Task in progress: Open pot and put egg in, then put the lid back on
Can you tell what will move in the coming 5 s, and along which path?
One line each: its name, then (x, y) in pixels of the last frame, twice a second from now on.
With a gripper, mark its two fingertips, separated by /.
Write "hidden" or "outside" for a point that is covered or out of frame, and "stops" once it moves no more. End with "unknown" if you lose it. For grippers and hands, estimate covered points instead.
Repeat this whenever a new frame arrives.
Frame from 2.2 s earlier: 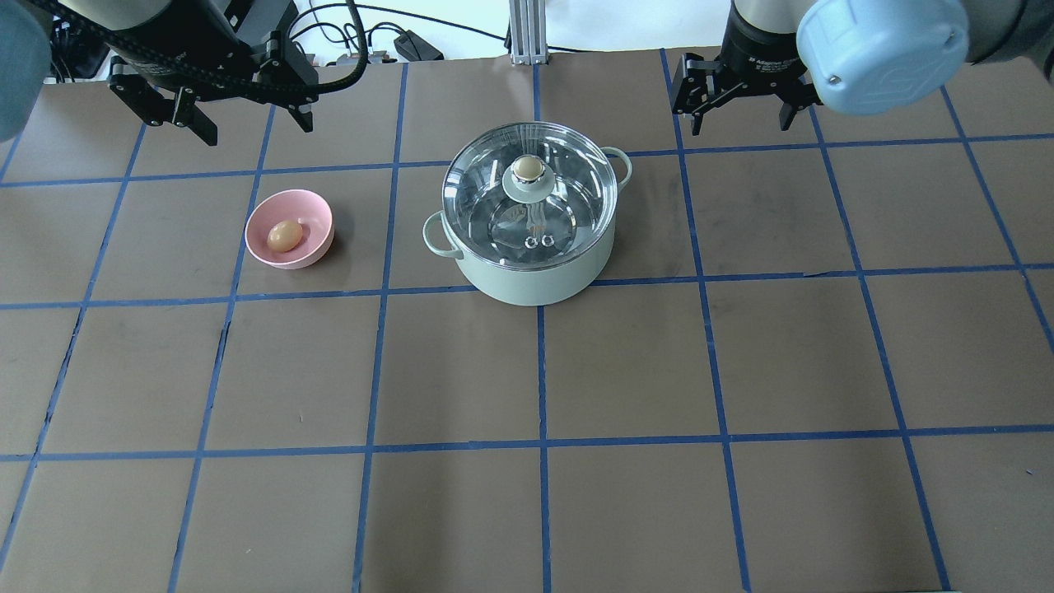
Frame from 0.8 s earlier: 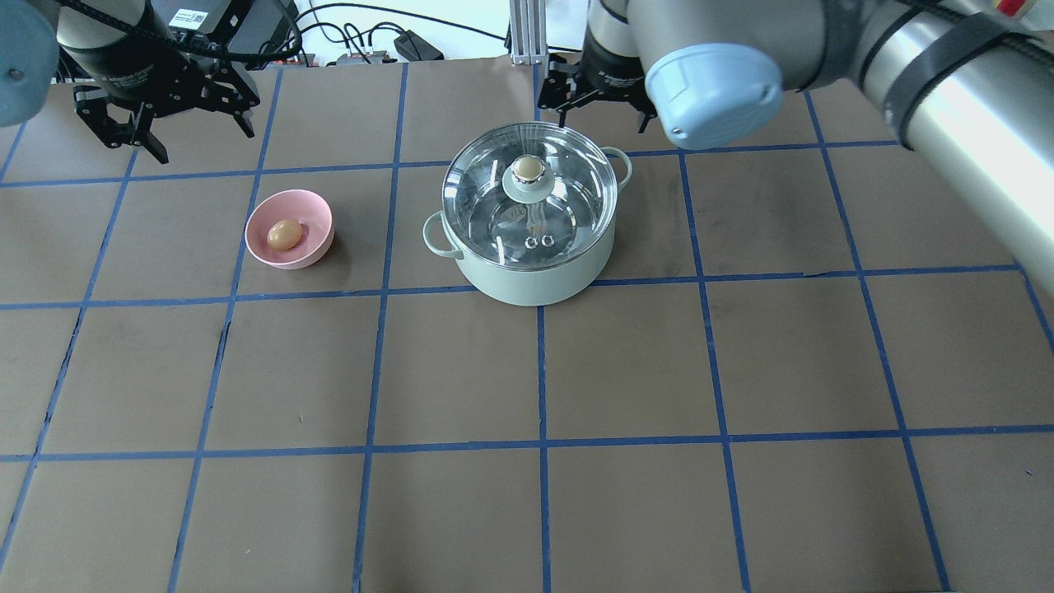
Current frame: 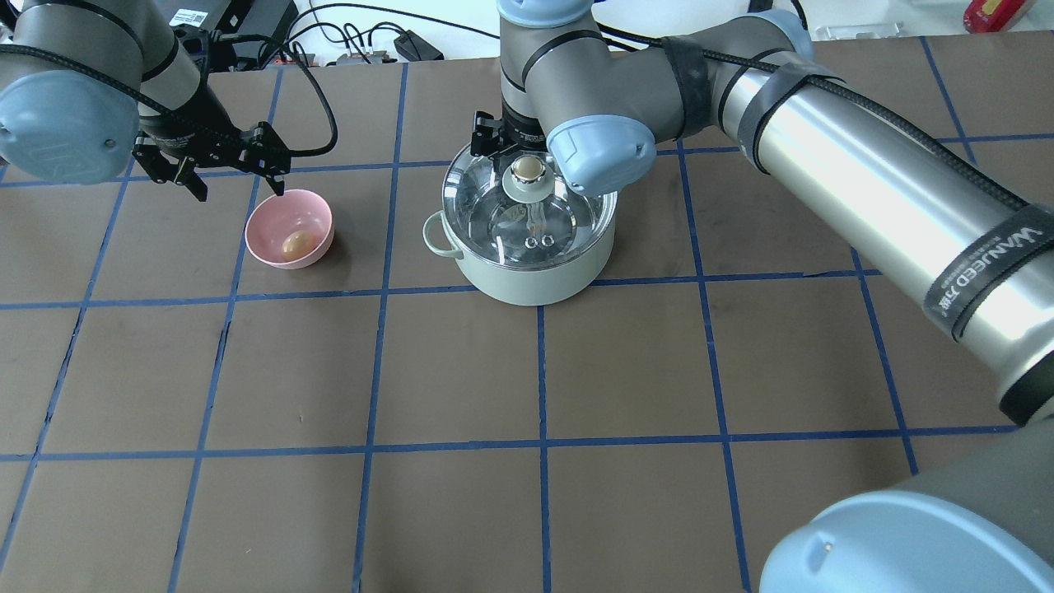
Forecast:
glass pot lid: (529, 193) (531, 189) (557, 179) (657, 147) (727, 134) (758, 141) (778, 135) (800, 128) stops
robot's left gripper: (209, 197)/(280, 192) (242, 199)/(304, 203) (227, 203)/(282, 213) (237, 200)/(288, 209) (252, 215)/(301, 222) (251, 228)/(301, 233) (258, 221)/(306, 227) (266, 224)/(310, 230) (271, 228)/(313, 235) (273, 230)/(315, 236) (276, 235)/(316, 240)
robot's right gripper: (500, 172)/(565, 178) (513, 176)/(549, 179) (521, 160)/(557, 160) (625, 116)/(664, 114) (718, 118)/(756, 112) (740, 122)/(777, 114) (758, 116)/(795, 108) (784, 109)/(820, 100) stops

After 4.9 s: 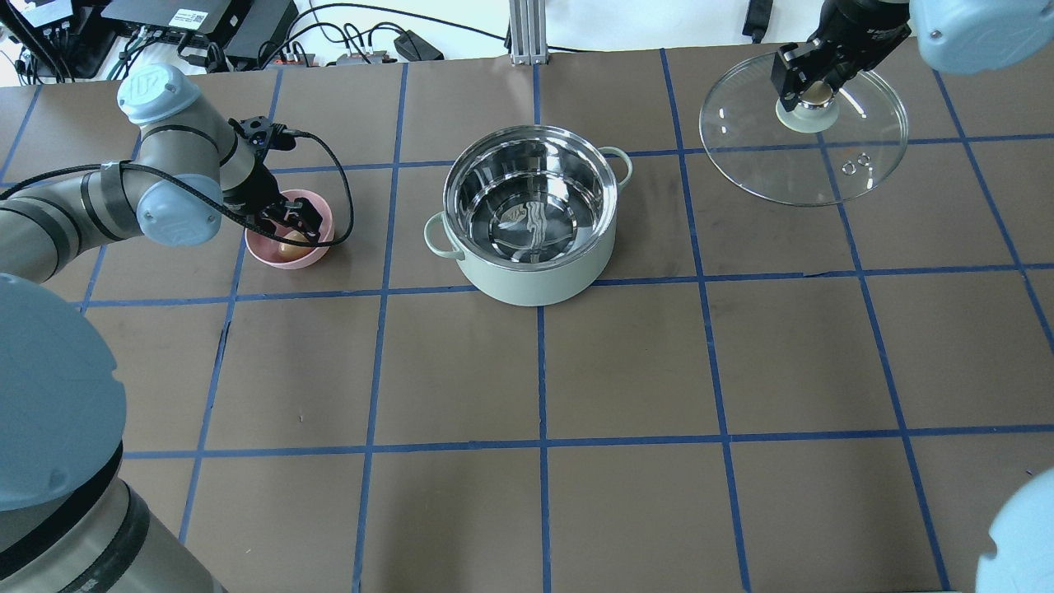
brown egg: (293, 245) (293, 245) (292, 245) (288, 245) (280, 233) (310, 206) (396, 166) (484, 174) (516, 191) (519, 201) (521, 207)
robot's left gripper: (276, 234)/(316, 240) (278, 237)/(316, 242) (281, 240)/(316, 245) (285, 240)/(309, 244) (275, 227)/(300, 229) (285, 205)/(313, 206) (382, 165)/(414, 161) (477, 176)/(509, 169) (504, 190)/(534, 184) (508, 198)/(536, 193) (510, 203)/(538, 199)

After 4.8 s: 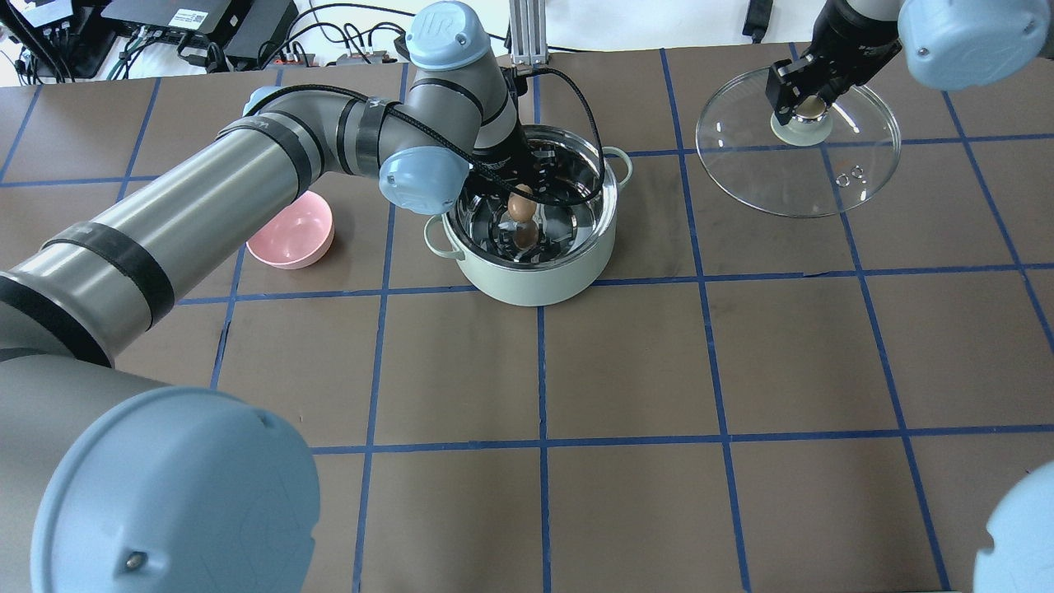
brown egg: (520, 206) (522, 209) (524, 211) (524, 212) (518, 209) (511, 209) (494, 207) stops
glass pot lid: (797, 142) (797, 138) (797, 138) (797, 138) (797, 138) (795, 136) (786, 135) (776, 133) (705, 142) (628, 151) (591, 164)
robot's left gripper: (510, 202)/(538, 197) (510, 205)/(538, 200) (512, 206)/(539, 201) (507, 208)/(546, 201) (503, 213)/(551, 203) (499, 194)/(553, 183) (486, 164)/(547, 150) (450, 145)/(514, 130) (330, 129)/(404, 121) (229, 145)/(314, 148) (217, 162)/(303, 167)
robot's right gripper: (781, 125)/(816, 115) (782, 123)/(817, 112) (782, 122)/(817, 112) (781, 123)/(816, 113) (781, 123)/(816, 112) (781, 121)/(816, 110) (776, 116)/(812, 106) (759, 117)/(795, 108) (704, 120)/(741, 113) (610, 129)/(648, 125) (542, 144)/(579, 141)

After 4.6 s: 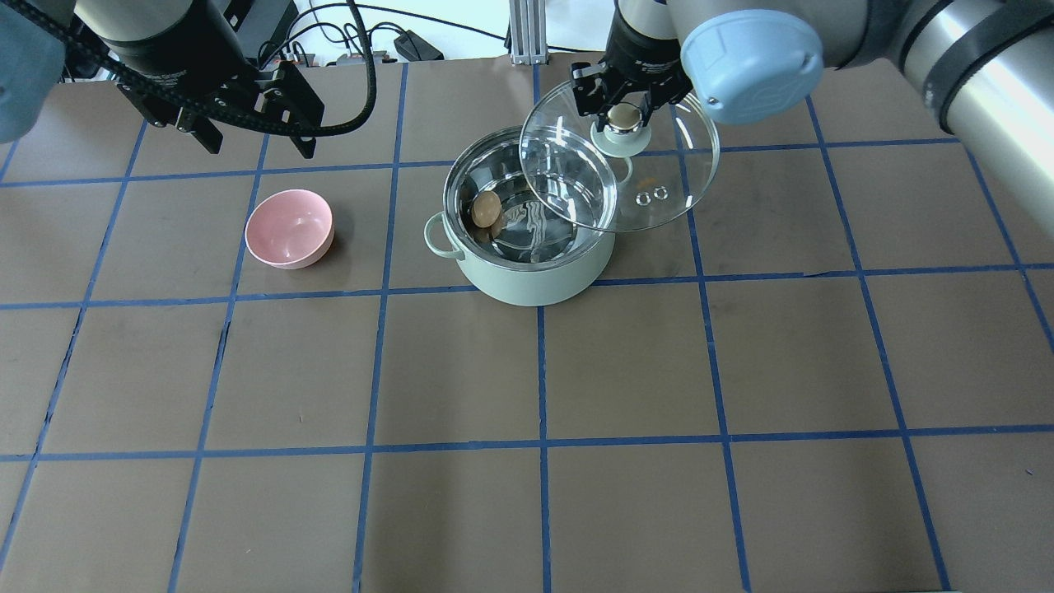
glass pot lid: (619, 152) (587, 166) (555, 180) (530, 192) stops
robot's left gripper: (224, 148)/(309, 152) (217, 163)/(303, 168) (219, 168)/(305, 172) stops
robot's right gripper: (600, 130)/(638, 126) (538, 147)/(574, 144) (516, 164)/(552, 163) (513, 172)/(548, 170) (513, 179)/(548, 177) (513, 180)/(548, 178) (513, 178)/(548, 176) (514, 183)/(548, 181) (508, 178)/(555, 176) (505, 164)/(573, 162) (573, 142)/(643, 135)

